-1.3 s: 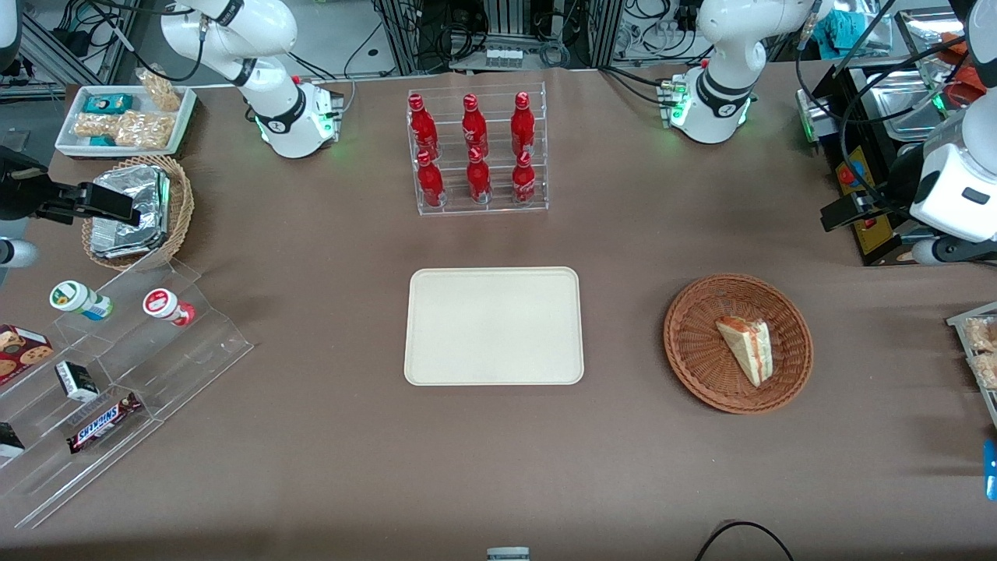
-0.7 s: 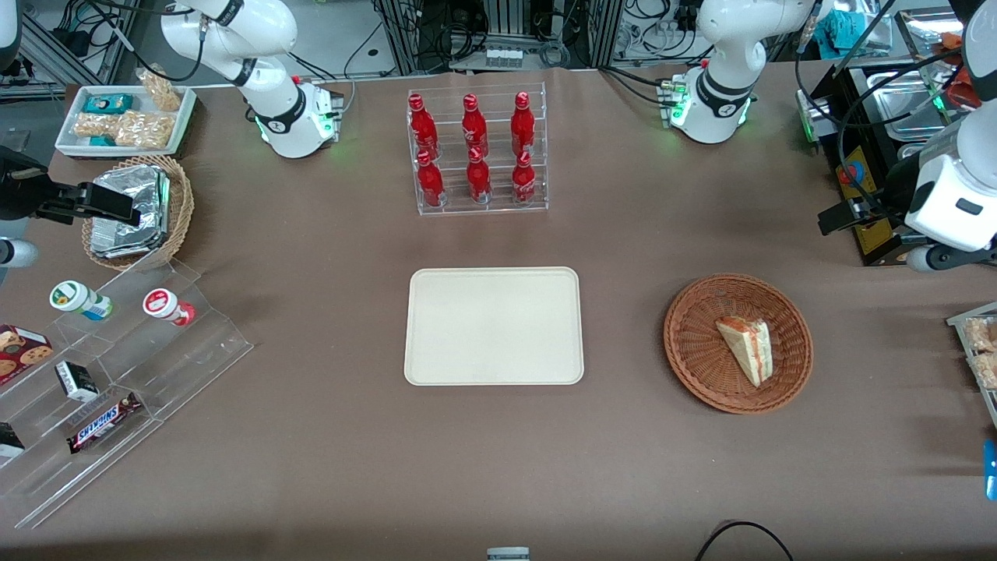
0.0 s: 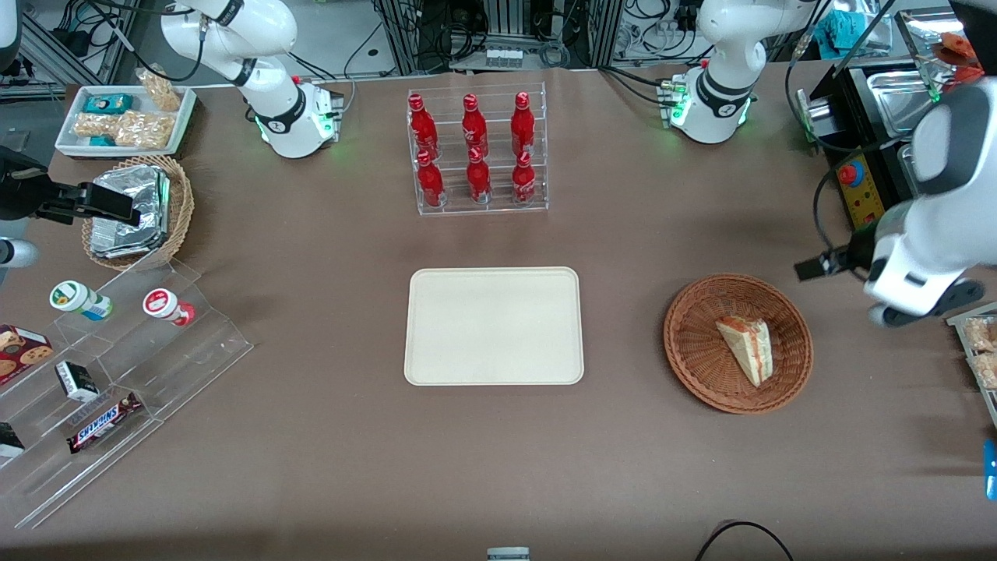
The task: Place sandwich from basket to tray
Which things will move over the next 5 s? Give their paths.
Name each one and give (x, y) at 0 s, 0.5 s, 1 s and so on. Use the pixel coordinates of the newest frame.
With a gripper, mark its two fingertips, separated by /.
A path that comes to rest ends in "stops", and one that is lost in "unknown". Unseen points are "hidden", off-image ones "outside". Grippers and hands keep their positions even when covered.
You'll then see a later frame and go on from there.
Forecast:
wedge sandwich: (748, 347) (748, 347) (748, 347) (748, 347) (748, 347) (748, 347) (748, 347) (716, 343) (642, 332) (568, 321) (512, 306)
gripper: (798, 275)/(849, 257) (775, 313)/(815, 294) (768, 326)/(805, 304) (737, 338)/(770, 316) (729, 335)/(761, 313) (732, 337)/(765, 316) (734, 344)/(767, 323) (742, 342)/(754, 334) (701, 322)/(708, 320) (569, 297)/(576, 296) (511, 289)/(517, 289)

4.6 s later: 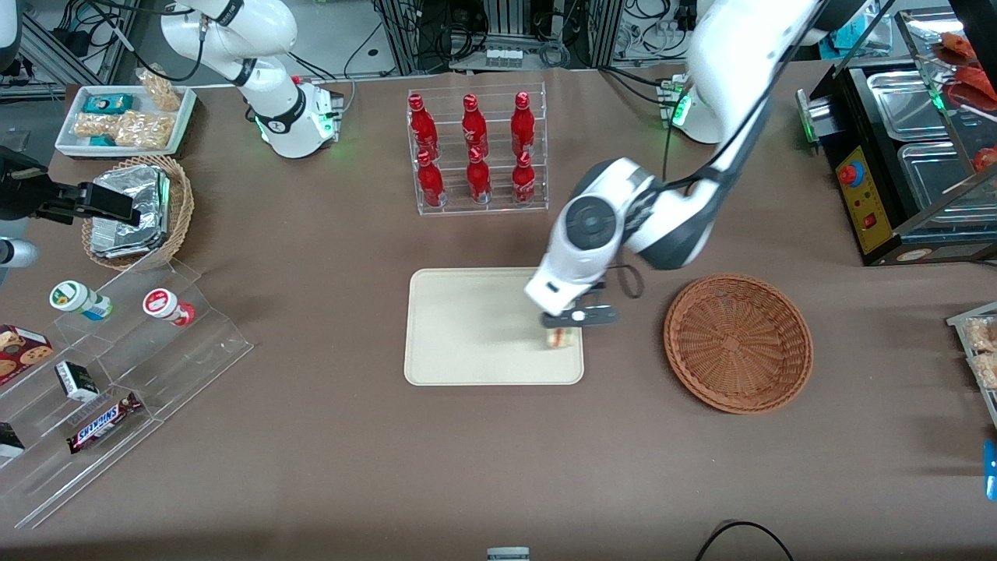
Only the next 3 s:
wedge sandwich: (558, 319) (505, 304) stops
gripper: (557, 297)/(564, 296) (508, 287)/(515, 288) (493, 292)/(520, 291) (522, 317)/(568, 309) (695, 280)/(752, 271) (794, 236)/(855, 227) (815, 203)/(879, 191)

